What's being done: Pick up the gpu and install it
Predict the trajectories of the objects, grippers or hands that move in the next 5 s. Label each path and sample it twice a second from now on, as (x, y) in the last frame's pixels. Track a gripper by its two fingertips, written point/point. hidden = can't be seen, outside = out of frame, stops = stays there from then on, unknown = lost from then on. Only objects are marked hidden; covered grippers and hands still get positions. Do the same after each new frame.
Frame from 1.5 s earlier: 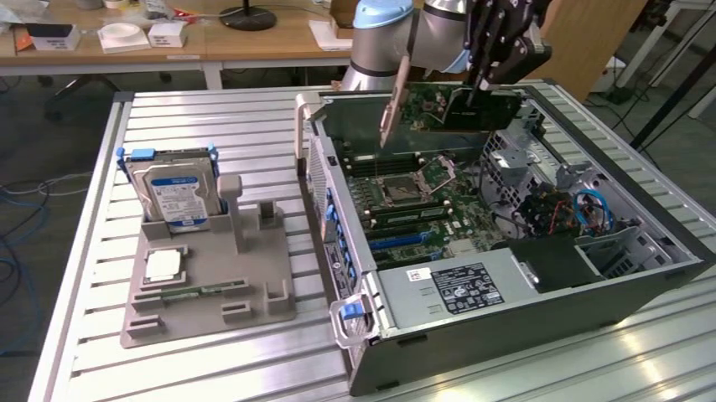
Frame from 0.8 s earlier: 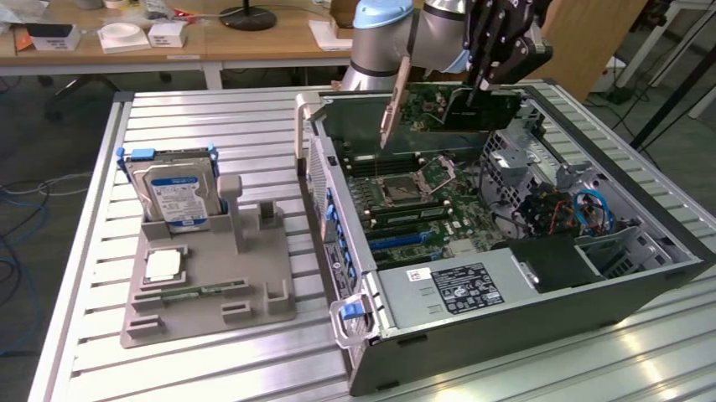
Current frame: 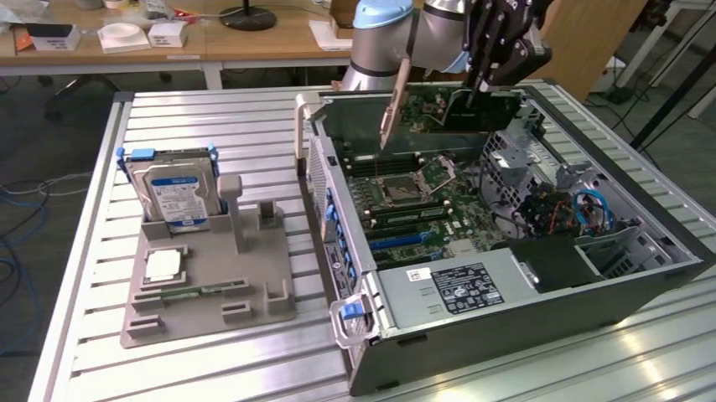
green graphics card: (451, 109) (449, 115) (447, 120) (445, 125) (442, 130) (441, 134) (440, 136) stops
gripper: (467, 98)/(472, 106) (465, 102)/(471, 111) (463, 108)/(469, 116) (461, 114)/(466, 122) (459, 119)/(465, 127) (458, 123)/(463, 132) (457, 125)/(462, 133) stops

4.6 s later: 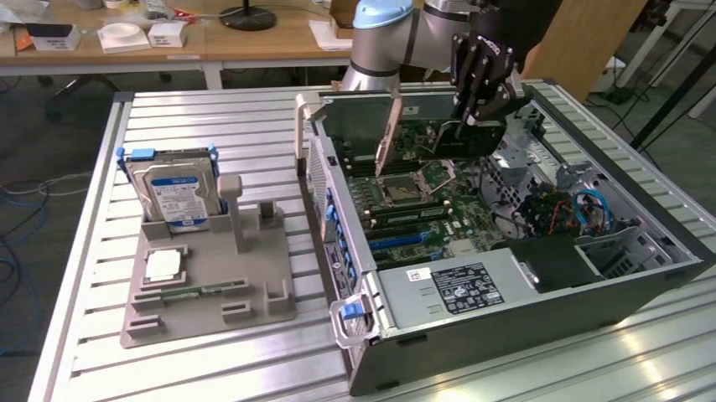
green graphics card: (439, 140) (438, 142) (437, 143) (437, 145) (436, 147) (435, 150) (434, 153) (433, 155) stops
gripper: (456, 128)/(461, 136) (455, 130)/(461, 138) (455, 130)/(460, 138) (454, 133)/(459, 141) (453, 135)/(458, 144) (452, 138)/(457, 146) (451, 141)/(456, 149) (450, 143)/(455, 152) stops

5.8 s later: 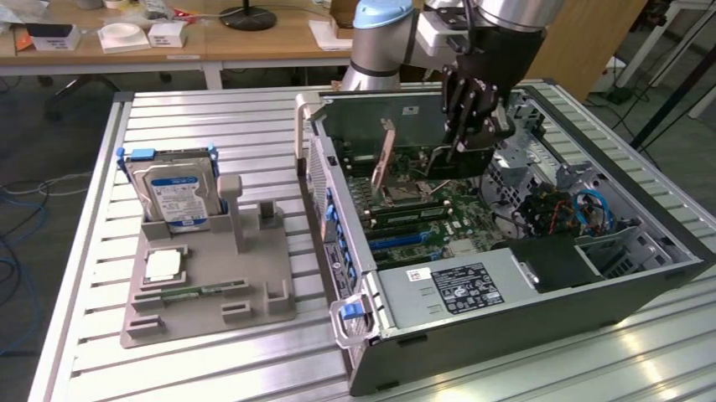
green graphics card: (431, 164) (428, 170) (426, 176) (424, 183) (422, 189) (418, 194) (417, 196) (416, 197) stops
gripper: (447, 152)/(452, 161) (445, 158)/(449, 167) (443, 165)/(447, 173) (442, 172)/(446, 180) (439, 178)/(443, 186) (434, 183)/(438, 192) (432, 185)/(437, 194) stops

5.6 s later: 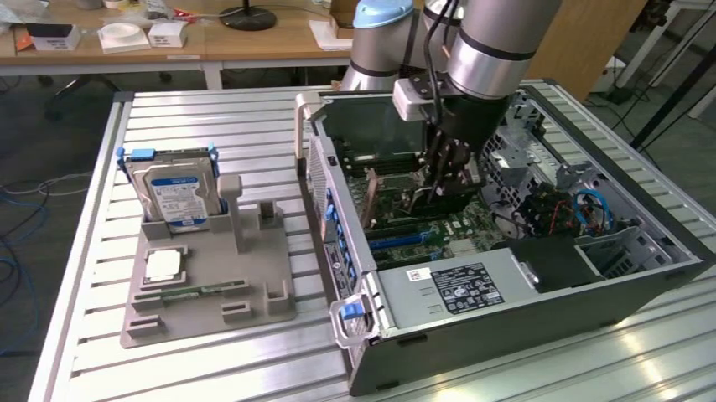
green graphics card: (413, 204) (410, 207) (407, 211) (403, 214) (401, 216) (399, 218) (397, 220) stops
gripper: (429, 192)/(433, 201) (426, 196)/(430, 205) (421, 201)/(426, 209) (417, 203)/(421, 212) (417, 205)/(420, 213) (414, 207)/(418, 216) (411, 210)/(415, 218) stops

